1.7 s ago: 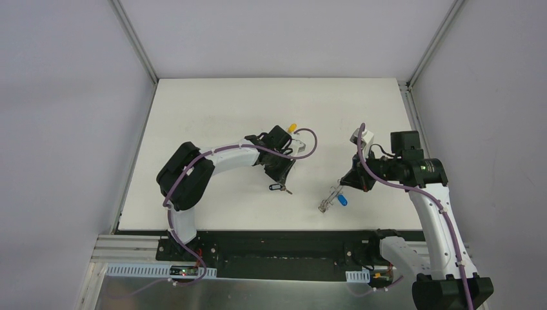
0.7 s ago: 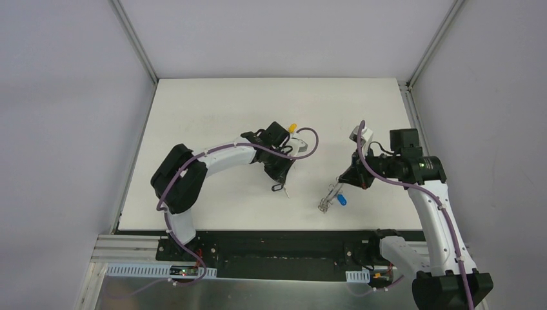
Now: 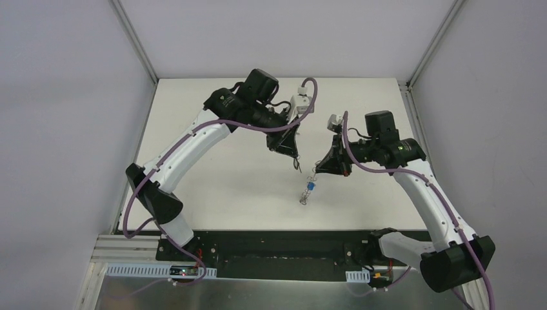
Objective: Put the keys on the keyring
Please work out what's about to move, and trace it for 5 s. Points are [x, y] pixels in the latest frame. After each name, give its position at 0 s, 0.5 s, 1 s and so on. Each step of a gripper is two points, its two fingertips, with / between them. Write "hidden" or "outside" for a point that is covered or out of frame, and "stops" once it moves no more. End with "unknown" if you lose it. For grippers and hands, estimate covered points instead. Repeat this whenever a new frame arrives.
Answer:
metal keyring with blue-tagged key: [309, 186] [302, 192] [299, 196] [300, 202] [300, 204] [299, 204] [299, 205] [299, 204] [299, 201] [299, 195] [299, 190]
key with black tag: [297, 164] [294, 176] [292, 184] [294, 189] [296, 191] [297, 192] [296, 191] [296, 191] [295, 189] [295, 185] [295, 182]
robot's left gripper: [299, 154]/[299, 156] [296, 169]/[296, 170] [297, 175]/[297, 176] [298, 181]/[299, 181] [299, 184]/[299, 185] [300, 183]/[301, 184] [300, 184]/[300, 184] [300, 183]/[300, 184] [300, 183]/[300, 184] [298, 177]/[298, 177] [297, 176]/[297, 177]
robot's right gripper: [316, 169]/[316, 169] [304, 181]/[304, 181] [302, 183]/[302, 183] [301, 189]/[301, 189] [301, 189]/[301, 189] [301, 189]/[301, 189] [301, 189]/[301, 189] [301, 189]/[301, 189] [300, 185]/[300, 185] [301, 176]/[301, 176] [302, 173]/[302, 173]

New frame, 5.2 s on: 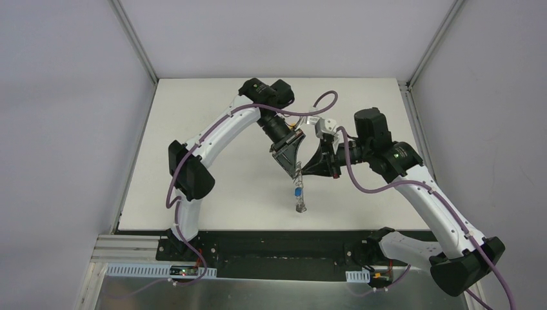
metal keyring with blue-tagged key: [299, 188] [296, 181] [295, 179] [294, 176] stops
key with black tag: [296, 180] [291, 200] [292, 198] [291, 193] stops
robot's left gripper: [296, 172]/[296, 174] [290, 152]/[290, 165] [298, 148]/[299, 158] [298, 152]/[299, 157] [296, 153]/[297, 158] [295, 150]/[296, 157] [296, 148]/[297, 155] [299, 153]/[299, 155] [300, 154]/[300, 156] [295, 149]/[296, 151] [295, 158]/[295, 159]
robot's right gripper: [301, 171]/[301, 171] [300, 164]/[300, 164] [297, 155]/[297, 154] [298, 152]/[298, 152] [298, 154]/[298, 154] stops

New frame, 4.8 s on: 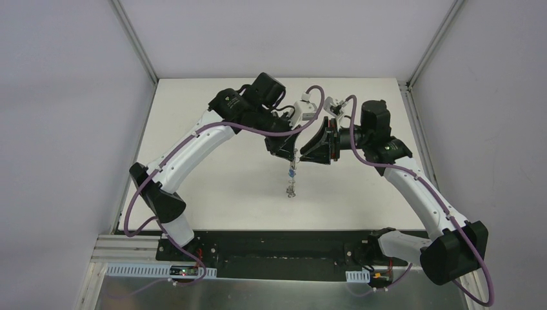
metal keyring with blue-tagged key: [293, 173] [292, 175] [296, 180] [293, 170] [290, 163] [294, 163] [296, 160] [293, 163] [292, 169] [295, 171] [294, 173]
key with black tag: [291, 192] [291, 194] [296, 203] [291, 188] [283, 186] [290, 182] [294, 182] [289, 180] [288, 180] [296, 181] [295, 190]
robot's left gripper: [294, 157]/[295, 159] [295, 158]/[296, 159] [296, 158]/[296, 160] [295, 144]/[297, 148] [297, 134]/[299, 139] [297, 137]/[298, 142] [297, 139]/[298, 141] [293, 138]/[293, 139] [290, 153]/[291, 154] [294, 155]/[294, 157] [294, 155]/[295, 156]
robot's right gripper: [300, 157]/[300, 151] [299, 159]/[299, 155] [296, 157]/[296, 157] [296, 148]/[296, 148] [295, 141]/[295, 141] [297, 136]/[297, 136] [298, 135]/[298, 135] [300, 141]/[301, 138] [298, 154]/[299, 145] [294, 155]/[294, 149] [293, 154]/[293, 154]

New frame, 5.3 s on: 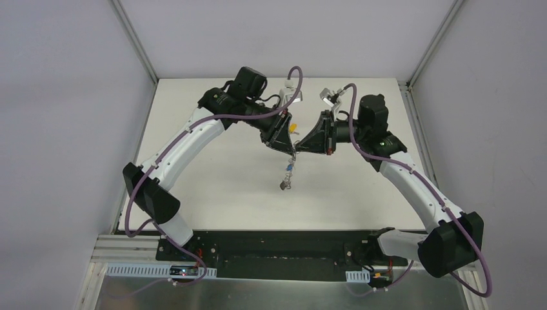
key with black tag: [284, 185] [289, 163] [287, 152] [285, 159] [285, 164] [285, 165] [286, 163] [292, 155] stops

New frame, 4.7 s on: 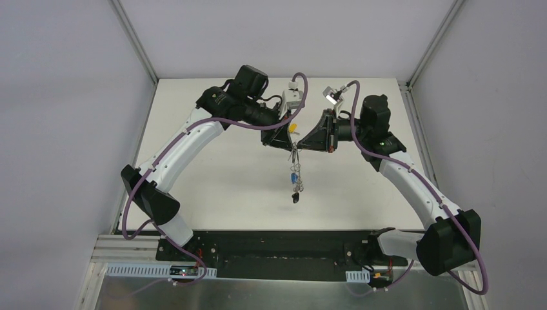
key with black tag: [292, 155] [293, 152] [290, 189] [295, 184] [301, 179] [299, 185] [298, 191] [291, 173] [291, 187] [297, 196] [286, 189]

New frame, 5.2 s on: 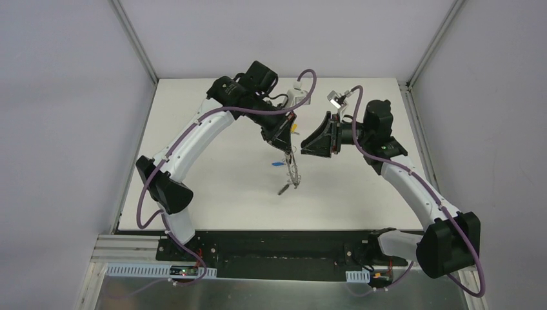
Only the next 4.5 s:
key with black tag: [284, 188] [284, 190] [290, 190] [297, 189] [300, 184] [290, 181] [290, 184] [302, 184] [291, 184] [288, 194]

